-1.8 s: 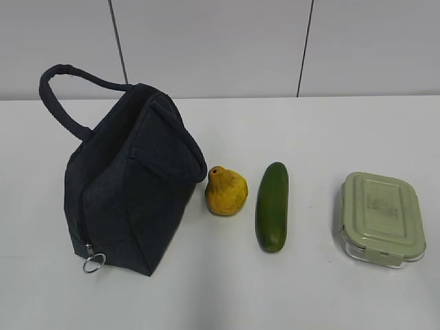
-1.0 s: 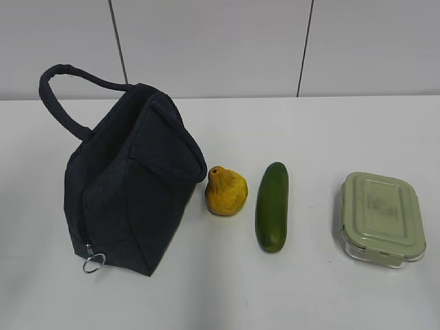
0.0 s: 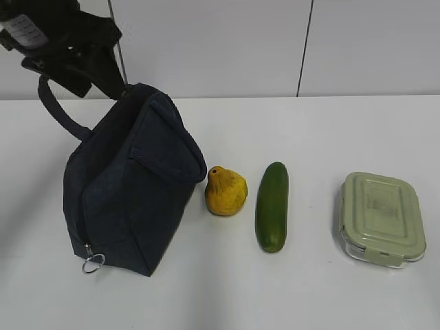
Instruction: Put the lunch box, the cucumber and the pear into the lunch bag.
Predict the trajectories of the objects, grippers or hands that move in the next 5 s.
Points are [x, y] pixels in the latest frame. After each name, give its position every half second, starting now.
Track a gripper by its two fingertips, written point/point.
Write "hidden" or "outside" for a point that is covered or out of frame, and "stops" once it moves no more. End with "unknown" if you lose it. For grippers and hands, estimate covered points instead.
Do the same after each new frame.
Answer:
dark blue lunch bag: [131, 177] [131, 177] [130, 178] [140, 176] [149, 174] stops
robot's left gripper: [93, 92]/[120, 94] [106, 118]/[131, 120] [115, 136]/[131, 138] [140, 133]/[140, 133] [145, 130]/[145, 130] stops
robot's right gripper: outside outside outside outside outside [432, 237]/outside [412, 206]/outside [427, 191]/outside [418, 198]/outside [402, 206]/[430, 228] [385, 215]/[405, 236]

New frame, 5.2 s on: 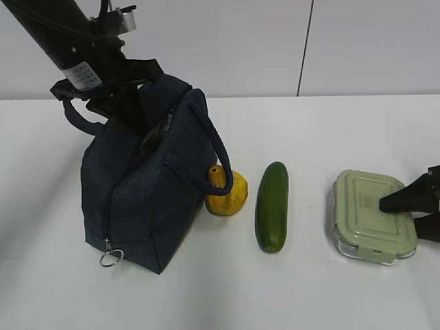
dark blue lunch bag: [150, 173] [156, 171] [181, 154] [181, 153] [181, 152] [182, 152] [186, 150] [182, 150] [177, 149] [179, 157] [168, 165]
yellow pear: [226, 191] [228, 192] [238, 191] [238, 191] [238, 191] [238, 191] [238, 192] [236, 195] [234, 198] [235, 199] [236, 201]
lunch box with green lid: [374, 217] [360, 187] [338, 138] [279, 48] [226, 49] [222, 88] [220, 97] [212, 111] [203, 124] [188, 146] [174, 161]
robot's left gripper: [146, 131]/[146, 131] [155, 128]/[155, 128] [183, 109]/[183, 109] [183, 108]/[183, 108] [179, 109]/[179, 109] [184, 107]/[184, 107] [192, 101]/[192, 101] [198, 99]/[198, 99] [199, 98]/[199, 98] [200, 114]/[201, 114] [192, 126]/[192, 126]
robot's right gripper: [382, 212]/[397, 231] [378, 184]/[387, 202] [350, 137]/[356, 158] [276, 7]/[279, 39] [245, 41]/[252, 69] [241, 84]/[250, 106] [242, 100]/[254, 119] [253, 128]/[270, 143] [213, 104]/[230, 122] [189, 137]/[207, 152] [179, 152]/[196, 168]

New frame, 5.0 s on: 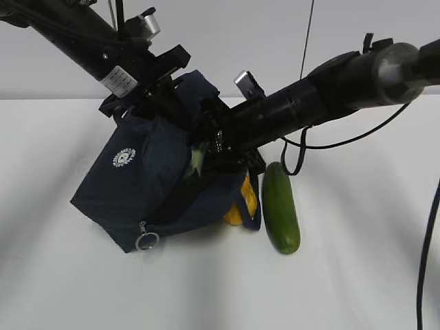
dark blue lunch bag: [167, 166] [148, 165] [146, 165] [142, 156] [138, 148] stops
green cucumber: [280, 208] [287, 208] [291, 208] [291, 208] [293, 204] [296, 195] [299, 186] [231, 109] hidden hidden hidden
lunch box with green lid: [173, 162] [152, 179] [151, 181] [149, 171] [145, 161] stops
robot's left gripper: [191, 126]/[191, 126] [190, 127]/[190, 127] [185, 126]/[185, 126] [160, 93]/[160, 93] [127, 102]/[127, 102] stops
robot's right gripper: [176, 152]/[192, 168] [158, 149]/[172, 169] [164, 145]/[183, 176] [211, 132]/[235, 152] [276, 188]/[309, 191] [272, 214]/[302, 209] [280, 211]/[303, 207] [223, 89]/[247, 95] [145, 111]/[167, 128] [132, 110]/[162, 139] [167, 88]/[199, 102]

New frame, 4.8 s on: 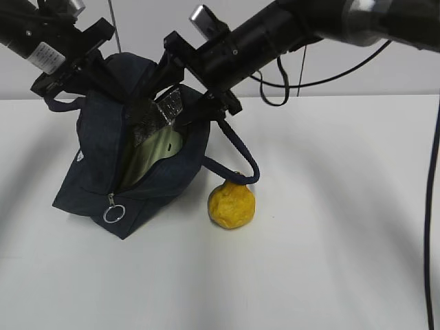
yellow pear: [232, 203] [232, 203] [232, 203] [232, 203] [232, 203] [232, 204] [232, 205] [221, 204] [218, 204] stops
robot's right gripper: [143, 99]/[174, 122] [214, 88]/[247, 90] [254, 186]/[288, 183] [221, 225]/[250, 215] [224, 205]/[254, 196] [219, 192]/[247, 183] [218, 204]/[246, 195] [218, 203]/[237, 197] [223, 211]/[240, 203] [219, 199]/[249, 190] [205, 204]/[235, 202]

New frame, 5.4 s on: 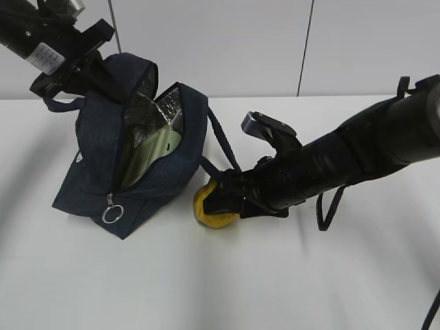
yellow pear: [217, 204] [215, 201] [215, 200] [217, 201] [220, 202] [221, 202] [220, 203] [219, 204] [229, 203] [239, 202] [244, 201]
robot's right gripper: [203, 215]/[233, 215] [200, 191]/[228, 188] [200, 189]/[227, 180] [197, 189]/[222, 178] [194, 185]/[220, 173] [196, 185]/[221, 172] [206, 203]/[232, 191] [207, 202]/[229, 193] [237, 187]/[257, 181] [235, 190]/[254, 184] [232, 181]/[248, 170]

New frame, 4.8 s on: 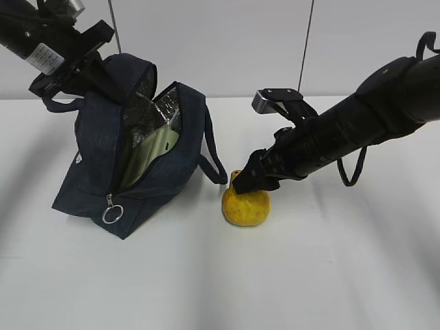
dark blue lunch bag: [133, 148] [133, 148] [133, 148] [133, 148] [133, 148] [133, 148] [133, 148] [133, 148] [134, 148] [134, 148] [154, 148]
yellow pear: [245, 201] [244, 202] [243, 203] [243, 203] [243, 189] [241, 134] [191, 94] [152, 135] [144, 153] [144, 153] [158, 151]
lunch box with green lid: [141, 159] [141, 159] [141, 159] [141, 159] [141, 159] [141, 159] [141, 159] [141, 160] [144, 161] [144, 161] [162, 158]
robot's right gripper: [235, 193]/[252, 183] [234, 180]/[247, 165] [226, 203]/[237, 185] [232, 198]/[240, 185] [241, 188]/[247, 179] [243, 128]/[250, 119] [184, 61]/[194, 57] [148, 108]/[162, 104] [167, 96]/[193, 89] [185, 129]/[212, 133] [201, 139]/[202, 139]

